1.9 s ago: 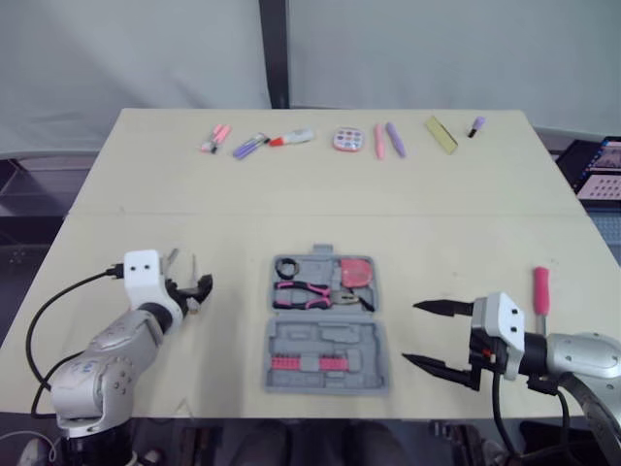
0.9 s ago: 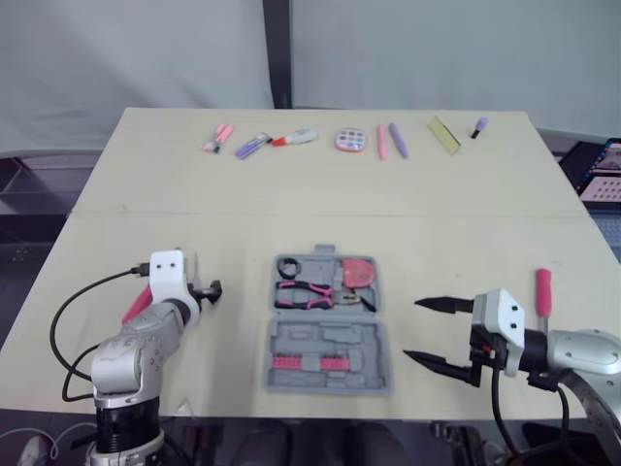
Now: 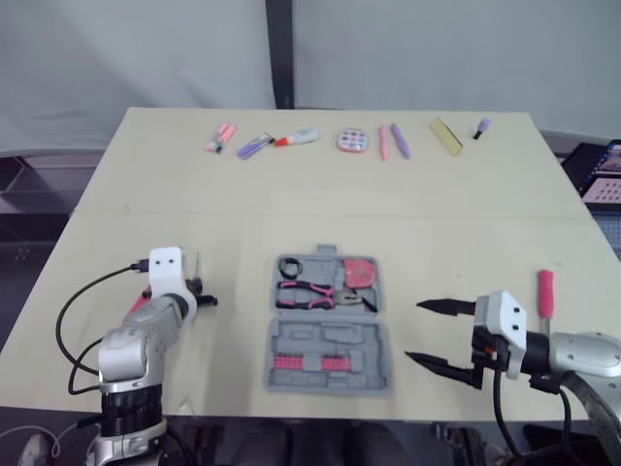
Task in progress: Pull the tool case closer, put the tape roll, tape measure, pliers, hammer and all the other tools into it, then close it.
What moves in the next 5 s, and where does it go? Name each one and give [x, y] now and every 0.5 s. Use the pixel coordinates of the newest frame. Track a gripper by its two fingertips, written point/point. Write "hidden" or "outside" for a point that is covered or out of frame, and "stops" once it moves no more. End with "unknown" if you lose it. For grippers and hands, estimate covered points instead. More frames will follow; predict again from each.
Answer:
clear voltage tester screwdriver: [198, 282] [213, 266] [253, 284] [292, 303] [323, 318] [323, 320] [324, 321] [325, 322] [323, 324] [320, 326] [317, 327]
left gripper: [193, 282]/[199, 282] [213, 266]/[218, 270] [249, 283]/[253, 288] [285, 301]/[288, 307] [315, 315]/[317, 322] [320, 317]/[321, 325] [324, 318]/[325, 326] [326, 319]/[327, 327] [326, 320]/[327, 327] [329, 318]/[331, 325] [333, 316]/[334, 322]

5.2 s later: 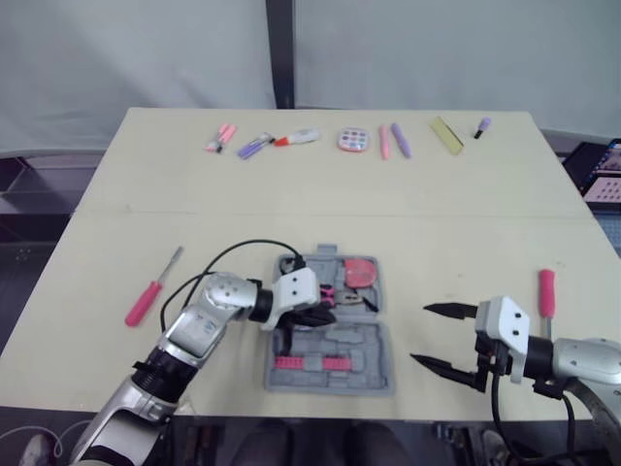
left gripper: [334, 316]/[336, 321] [330, 319]/[331, 324] [318, 324]/[319, 329] [324, 317]/[325, 322] [321, 320]/[322, 324] [322, 322]/[323, 327] [322, 324]/[323, 328] [323, 324]/[324, 328] [303, 310]/[305, 320] [244, 306]/[256, 331] [206, 327]/[227, 366]
right gripper: [423, 308]/[409, 353] [424, 309]/[410, 354] [424, 309]/[410, 354] [424, 310]/[410, 355] [424, 312]/[409, 356] [423, 312]/[408, 357] [426, 310]/[412, 355] [428, 310]/[413, 355] [425, 308]/[410, 354] [421, 310]/[406, 357] [418, 320]/[405, 365]

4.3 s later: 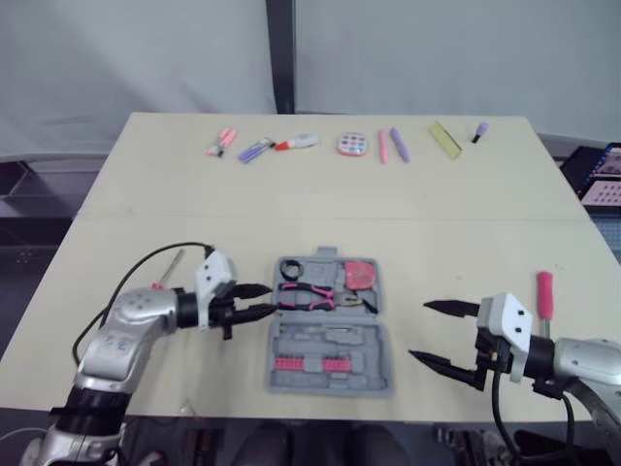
pink-handled hammer: [545, 317] [545, 317] [544, 316] [542, 314] [541, 313] [540, 311] [539, 310] [538, 309] [537, 309] [536, 309] [541, 309]
left gripper: [272, 289]/[278, 307] [203, 330]/[224, 367] [211, 324]/[232, 365] [223, 319]/[241, 363] [236, 315]/[251, 362] [245, 316]/[256, 366] [248, 325]/[257, 378] [251, 333]/[258, 390] [254, 332]/[261, 389] [258, 328]/[265, 385] [258, 325]/[266, 382]
right gripper: [423, 304]/[408, 350] [417, 320]/[405, 366] [418, 320]/[405, 364] [457, 309]/[449, 342] [505, 296]/[505, 315] [533, 292]/[539, 303] [531, 304]/[541, 314] [529, 315]/[543, 325] [530, 324]/[542, 331] [532, 331]/[540, 337] [540, 324]/[543, 333]

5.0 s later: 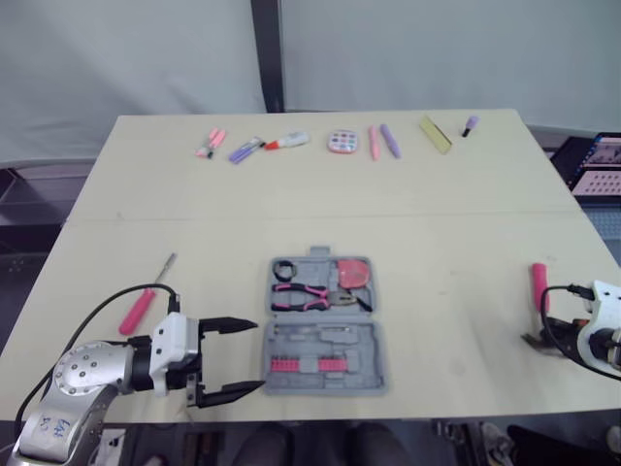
pink-handled hammer: [541, 309] [485, 306] [429, 303] [390, 319] [355, 339] [333, 345] [320, 343] [314, 347] stops
pink-handled screwdriver: [146, 296] [146, 296] [145, 296] [141, 298] [136, 301] [133, 302] [131, 303] stops
left gripper: [258, 325]/[266, 382] [246, 325]/[254, 379] [234, 324]/[241, 377] [226, 332]/[232, 386] [218, 343]/[224, 397] [210, 344]/[217, 397] [204, 340]/[213, 391] [206, 341]/[216, 393] [208, 342]/[218, 395] [212, 340]/[223, 391] [213, 335]/[224, 386]
right gripper: [540, 324]/[543, 333] [497, 320]/[500, 328] [454, 315]/[457, 322] [416, 324]/[419, 332] [380, 337]/[382, 344] [360, 340]/[361, 348] [350, 338]/[351, 346] [343, 340]/[344, 348] [340, 341]/[341, 349] [335, 340]/[336, 350] [309, 340]/[309, 346]

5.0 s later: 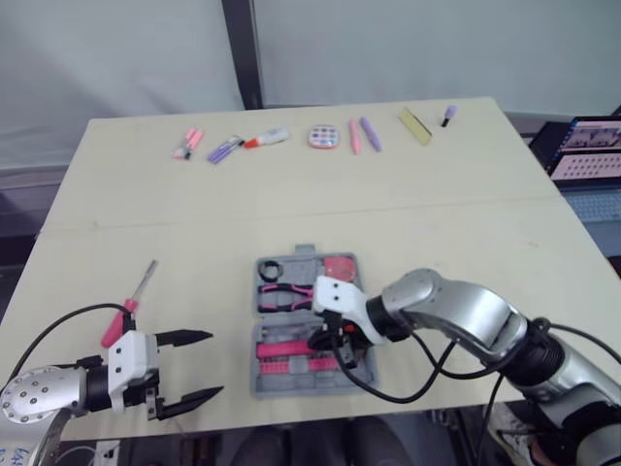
clear voltage tester screwdriver: [297, 331] [298, 331] [301, 330] [301, 330] [302, 331] [302, 332] [302, 333] [306, 329] [309, 328] stops
pink-handled hammer: [310, 347] [310, 347] [312, 347] [313, 347] [313, 347] [313, 348] [313, 349] [318, 348] [321, 346] stops
pink-handled screwdriver: [128, 306] [129, 305] [133, 302] [134, 302] [135, 302] [136, 302] [137, 303] [140, 298] [145, 294] stops
left gripper: [213, 335]/[224, 386] [213, 334]/[223, 385] [213, 336]/[223, 387] [215, 336]/[225, 388] [215, 336]/[226, 388] [215, 336]/[226, 388] [215, 336]/[226, 386] [213, 323]/[228, 371] [201, 335]/[221, 381] [176, 334]/[206, 366] [130, 312]/[170, 325]
right gripper: [309, 340]/[309, 346] [310, 333]/[310, 338] [314, 340]/[315, 345] [314, 340]/[315, 345] [314, 340]/[315, 345] [314, 342]/[315, 347] [314, 344]/[315, 349] [344, 315]/[345, 319] [390, 340]/[387, 373] [418, 347]/[412, 399] [420, 333]/[414, 388]

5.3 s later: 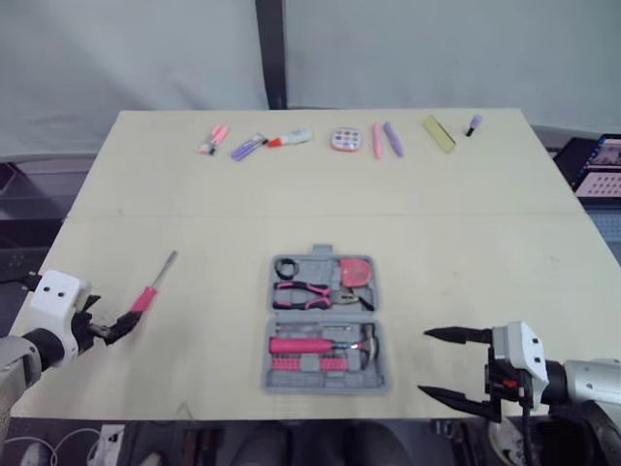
pink-handled screwdriver: [147, 293] [148, 293] [149, 292] [150, 291] [151, 291] [154, 295] [178, 307] [238, 322] [290, 336] [309, 348] [313, 366]
left gripper: [101, 296]/[142, 312] [113, 294]/[153, 307] [126, 292]/[165, 303] [137, 290]/[174, 300] [140, 288]/[177, 299] [153, 293]/[164, 297] [177, 302]/[187, 310] [234, 315]/[242, 327] [284, 330]/[291, 344] [302, 340]/[307, 356] [302, 358]/[304, 373]
right gripper: [423, 332]/[417, 385] [425, 331]/[418, 384] [427, 331]/[419, 382] [428, 330]/[419, 380] [430, 328]/[420, 379] [428, 325]/[418, 376] [425, 323]/[416, 374] [423, 322]/[415, 372] [421, 323]/[413, 373] [422, 329]/[413, 379] [423, 335]/[415, 386]

